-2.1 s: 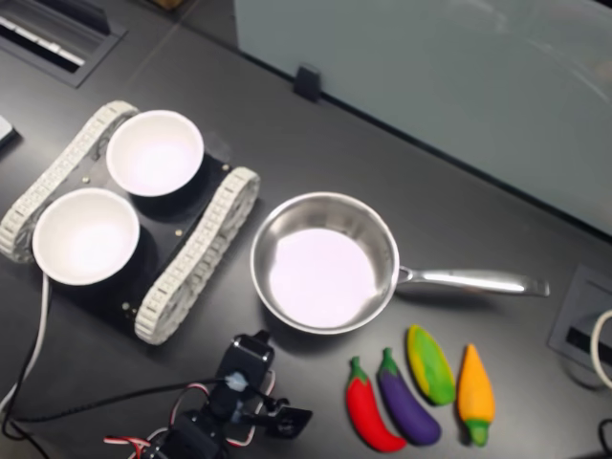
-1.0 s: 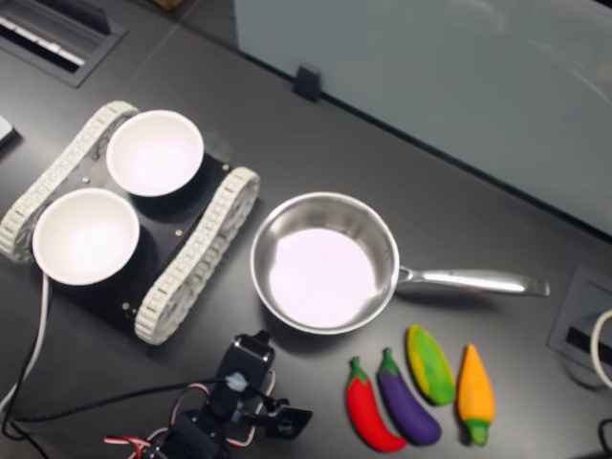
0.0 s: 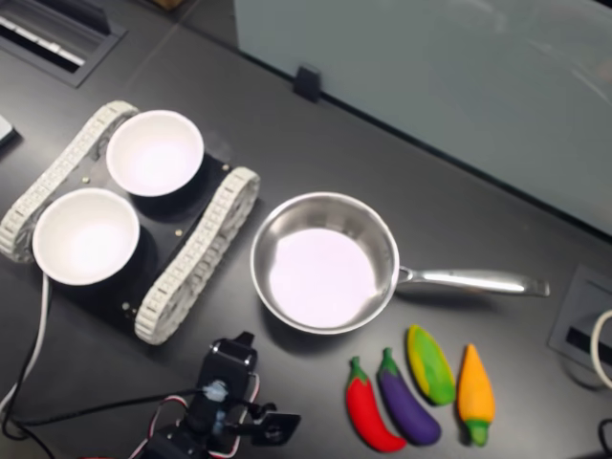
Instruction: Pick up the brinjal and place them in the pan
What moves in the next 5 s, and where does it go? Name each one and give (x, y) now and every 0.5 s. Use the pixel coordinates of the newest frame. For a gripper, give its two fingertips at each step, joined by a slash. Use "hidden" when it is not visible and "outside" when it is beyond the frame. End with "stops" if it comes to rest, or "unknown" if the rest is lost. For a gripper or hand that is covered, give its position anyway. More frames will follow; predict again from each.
robot's right gripper: (250, 332)/(249, 333) (262, 336)/(261, 337) (270, 339)/(269, 341) (300, 341)/(298, 342) (329, 347)/(327, 348) (354, 361)/(352, 362) (387, 381)/(367, 384) (411, 399)/(373, 401) (440, 425)/(391, 426) (455, 421)/(398, 428) (453, 417)/(391, 428)

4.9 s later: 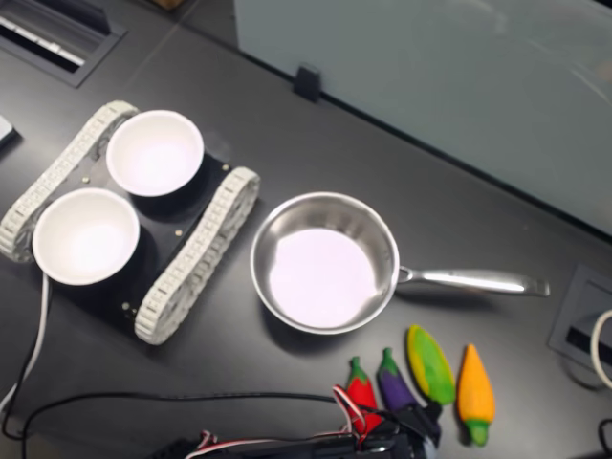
purple toy eggplant: (406, 403) (406, 403) (406, 403) (406, 403) (406, 403) (406, 403) (426, 405) (446, 407) (463, 405) (454, 365) (428, 315)
robot's right gripper: (453, 417)/(393, 428) (444, 416)/(385, 427) (437, 412)/(382, 424) (432, 410)/(381, 422) (430, 411)/(384, 421) (410, 415)/(386, 420) (409, 420)/(397, 422) (455, 422)/(443, 424) (484, 425)/(471, 425) (484, 385)/(471, 386) (449, 329)/(439, 332)

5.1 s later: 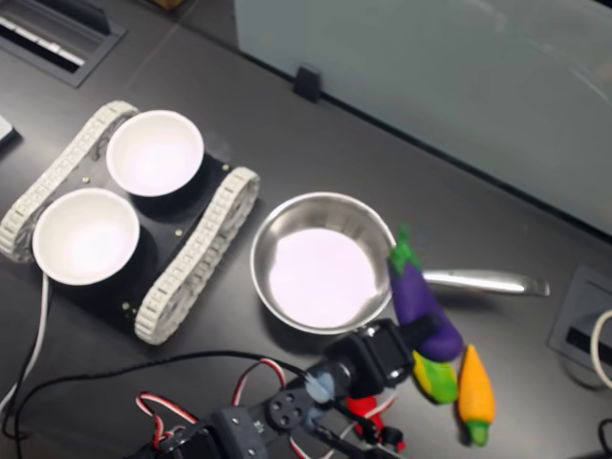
purple toy eggplant: (422, 305) (376, 262) (347, 238) (342, 238) (338, 252) (336, 257) (326, 255) (333, 252) (340, 249) stops
robot's right gripper: (441, 318)/(432, 321) (393, 269)/(386, 274) (365, 247)/(359, 253) (355, 246)/(349, 252) (350, 261)/(344, 267) (356, 265)/(343, 277) (349, 255)/(331, 276) (355, 236)/(315, 283) (351, 228)/(316, 271) (321, 255)/(319, 259) (297, 262)/(297, 262)

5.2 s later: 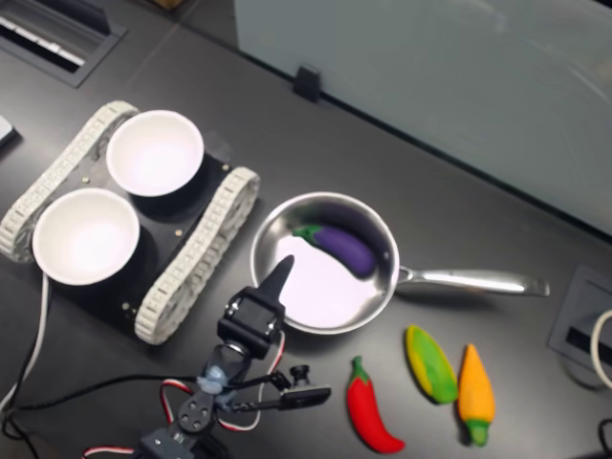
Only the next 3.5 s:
robot's right gripper: (285, 262)/(285, 263) (269, 281)/(269, 282) (266, 305)/(266, 307) (264, 325)/(263, 327) (261, 337)/(260, 338) stops

